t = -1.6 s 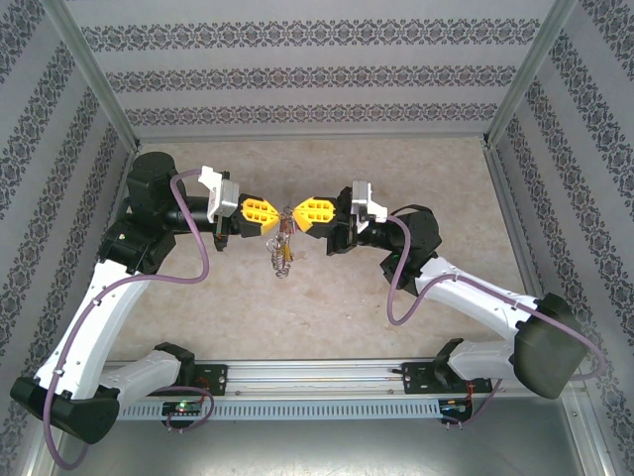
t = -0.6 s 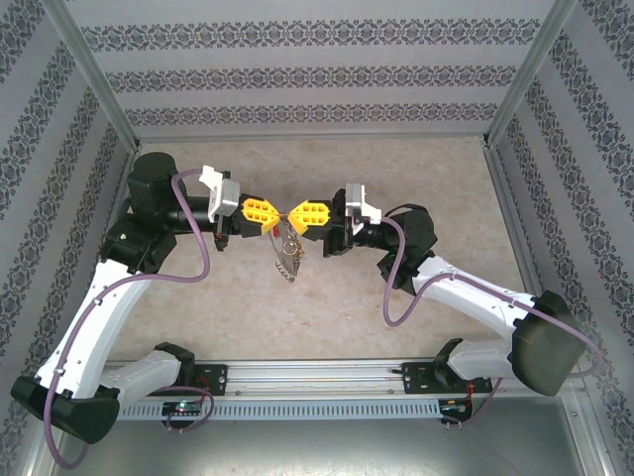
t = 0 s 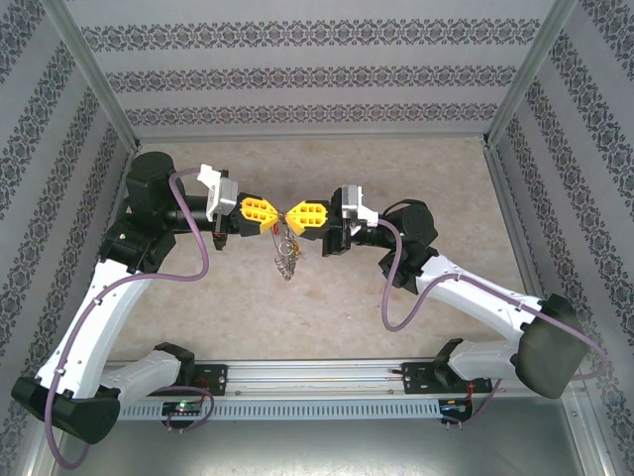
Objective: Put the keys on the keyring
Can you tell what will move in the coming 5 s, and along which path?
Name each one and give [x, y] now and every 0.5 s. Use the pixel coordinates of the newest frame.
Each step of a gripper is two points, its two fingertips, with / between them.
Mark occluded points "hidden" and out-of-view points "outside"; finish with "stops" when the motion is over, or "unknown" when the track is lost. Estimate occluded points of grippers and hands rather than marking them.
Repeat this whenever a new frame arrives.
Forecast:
metal keyring holder with rings and tags: [285, 248] [283, 246] [280, 244] [280, 243] [283, 244] [285, 245] [282, 243] [283, 241] [285, 238] [292, 238] [302, 240]
key with purple tag: [287, 227] [286, 227] [285, 226] [285, 226] [287, 225] [289, 225] [288, 226] [286, 223] [287, 220] [294, 220] [303, 224]
robot's left gripper: [278, 217]/[278, 217] [278, 217]/[278, 217] [279, 216]/[279, 216] [279, 214]/[279, 215] [280, 211]/[280, 211] [281, 209]/[281, 209] [280, 209]/[280, 209] [280, 209]/[280, 209] [280, 208]/[280, 209] [278, 202]/[282, 214] [290, 204]/[293, 216]
robot's right gripper: [287, 218]/[287, 218] [285, 221]/[285, 221] [286, 225]/[286, 225] [286, 229]/[287, 224] [298, 231]/[301, 219] [295, 222]/[299, 206] [288, 218]/[293, 199] [285, 219]/[287, 207] [284, 212]/[284, 212] [298, 203]/[298, 203] [304, 217]/[304, 217]

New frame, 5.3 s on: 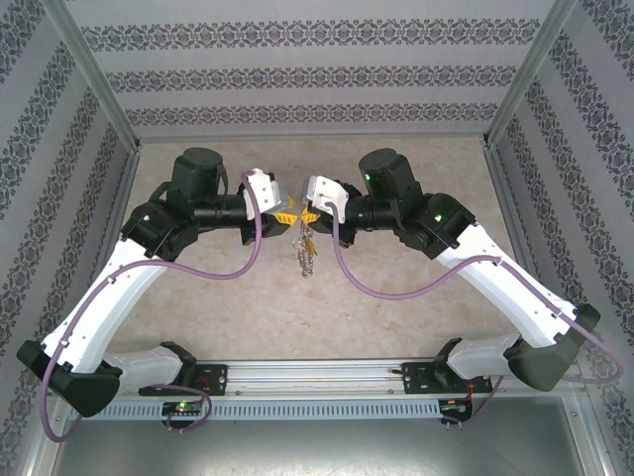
robot's left gripper: [294, 206]/[297, 218] [299, 216]/[299, 217] [300, 219]/[300, 219] [300, 218]/[300, 218] [299, 212]/[299, 212] [298, 212]/[298, 212] [299, 207]/[299, 207] [297, 204]/[297, 204] [293, 204]/[293, 204] stops
robot's right gripper: [304, 218]/[304, 218] [303, 217]/[303, 217] [301, 223]/[303, 213] [314, 217]/[317, 210] [309, 217]/[310, 213] [308, 217]/[308, 217] [305, 217]/[305, 217] [310, 224]/[313, 214] [310, 219]/[314, 206] [302, 215]/[304, 204] [300, 210]/[300, 210]

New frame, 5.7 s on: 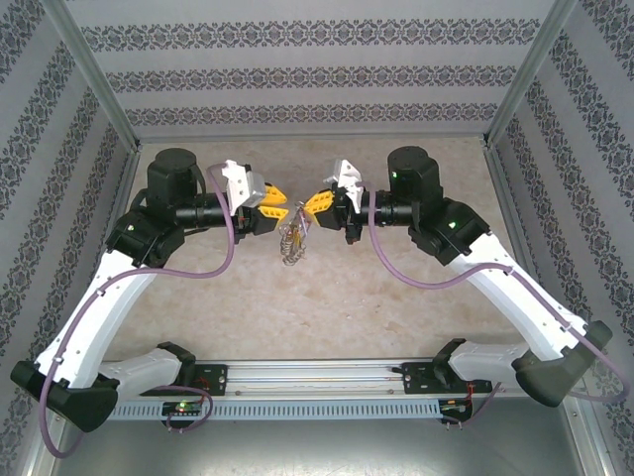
metal keyring holder with rings and tags: [293, 236] [297, 254] [299, 262] [301, 262] [303, 262] [304, 264] [305, 263] [305, 260] [303, 256] [299, 248] [299, 244]
key with purple tag: [303, 220] [306, 241] [307, 249] [307, 250] [307, 251] [309, 252] [309, 250] [310, 247] [309, 242] [306, 233] [306, 228]
robot's left gripper: [286, 201]/[289, 213] [298, 218]/[299, 229] [299, 222]/[299, 234] [299, 225]/[300, 235] [301, 229]/[301, 240] [302, 236]/[302, 237] [306, 238]/[306, 238] [306, 231]/[306, 231] [304, 229]/[304, 230] [302, 225]/[302, 225] [298, 214]/[298, 215]
robot's right gripper: [306, 210]/[306, 210] [309, 234]/[309, 234] [309, 238]/[309, 238] [308, 239]/[308, 239] [308, 239]/[308, 239] [308, 241]/[308, 235] [312, 243]/[315, 228] [308, 246]/[310, 235] [309, 239]/[309, 238] [308, 236]/[308, 236] [310, 247]/[311, 239]

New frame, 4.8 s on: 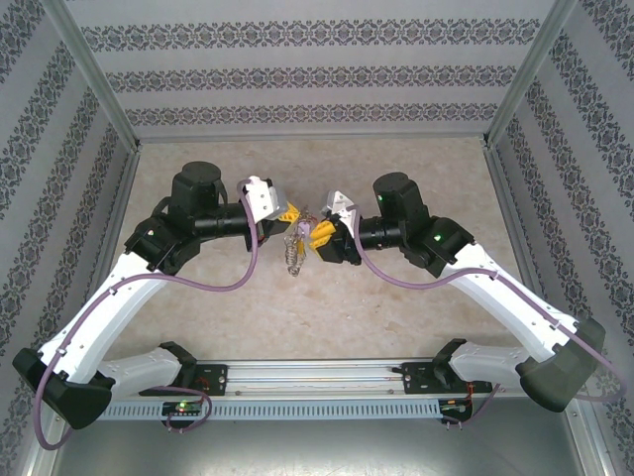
metal keyring holder with rings and tags: [296, 243] [304, 245] [298, 238] [298, 238] [300, 243] [297, 239] [296, 238] [296, 239] [292, 233] [300, 231] [296, 229]
key with purple tag: [304, 228] [308, 228] [302, 223] [304, 224] [302, 225] [300, 222] [300, 221] [300, 223] [303, 216] stops
robot's left gripper: [298, 215]/[298, 215] [298, 214]/[299, 214] [299, 214]/[299, 214] [297, 213]/[297, 213] [297, 211]/[297, 211] [296, 210]/[296, 211] [295, 209]/[295, 209] [294, 208]/[295, 208] [296, 205]/[296, 205] stops
robot's right gripper: [309, 247]/[311, 239] [313, 240]/[316, 229] [303, 228]/[306, 216] [304, 218]/[305, 216] [304, 220]/[306, 213] [298, 221]/[303, 210] [297, 222]/[300, 214] [300, 219]/[301, 218] [301, 224]/[303, 220] [306, 228]/[309, 220] [303, 221]/[306, 213]

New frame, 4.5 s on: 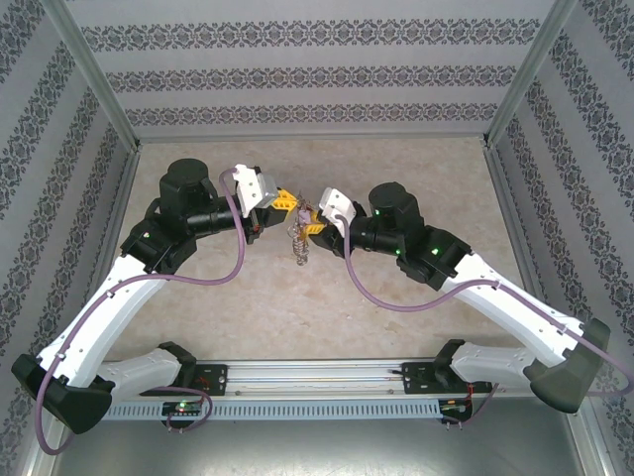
metal keyring holder with rings and tags: [300, 231] [296, 229] [296, 233] [296, 234] [295, 228] [295, 231] [295, 234] [295, 236] [298, 236] [297, 242] [297, 244]
key with purple tag: [305, 215] [302, 212] [301, 213] [302, 216] [301, 212] [301, 214] [301, 217] [301, 220] [304, 222] [303, 227] [301, 230]
robot's right gripper: [305, 228]/[309, 220] [303, 221]/[306, 213] [301, 211]/[301, 211] [304, 217]/[304, 217] [302, 219]/[304, 214] [310, 213]/[314, 202] [299, 211]/[302, 204] [301, 208]/[301, 208] [304, 211]/[304, 211] stops

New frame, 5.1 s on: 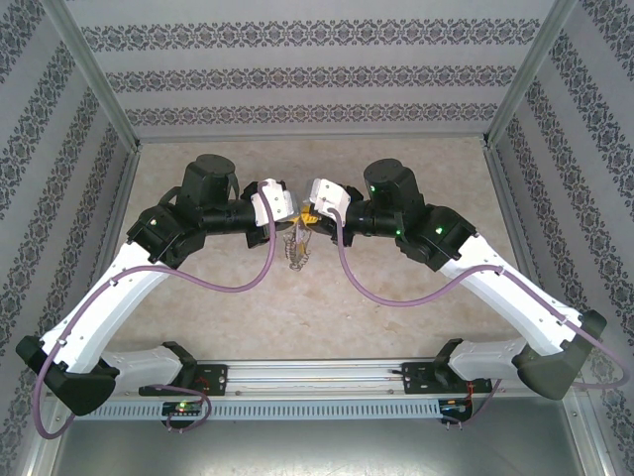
key with purple tag: [300, 231] [306, 227] [308, 225] [309, 225] [313, 224] [309, 221] [306, 225] stops
robot's right gripper: [303, 216]/[304, 213] [308, 223]/[311, 212] [309, 231]/[314, 217] [305, 230]/[308, 221] [313, 224]/[314, 222] [314, 221]/[314, 221] [308, 222]/[308, 222] [324, 223]/[330, 209] [309, 219]/[314, 205] stops

